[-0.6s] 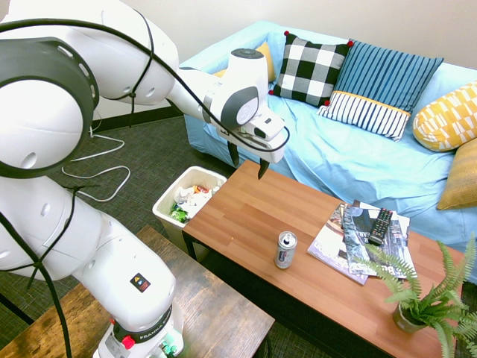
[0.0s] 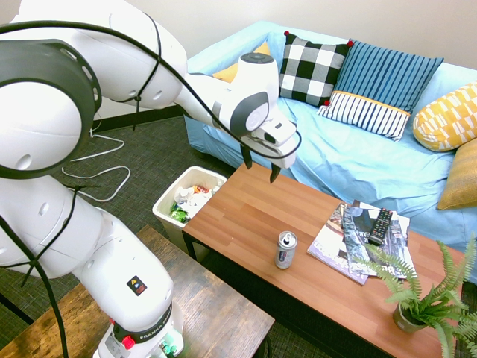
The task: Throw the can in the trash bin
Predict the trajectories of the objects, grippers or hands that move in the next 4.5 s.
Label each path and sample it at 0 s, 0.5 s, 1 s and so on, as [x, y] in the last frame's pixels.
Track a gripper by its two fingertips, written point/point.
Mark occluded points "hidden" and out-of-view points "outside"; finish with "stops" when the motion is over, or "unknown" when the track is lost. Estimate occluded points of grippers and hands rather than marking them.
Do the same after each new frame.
silver drink can: [285, 250] [285, 250] [285, 250] [285, 250] [285, 250] [286, 246] [287, 238] [230, 167] [192, 162] [188, 176]
gripper: [275, 181]/[255, 168] [294, 218]/[277, 201] [295, 247]/[281, 227] [291, 254]/[278, 234] [290, 256]/[278, 236] [291, 255]/[280, 236] [291, 251]/[279, 232] [239, 160]/[231, 154] [185, 159]/[178, 155] [189, 176]/[183, 173]

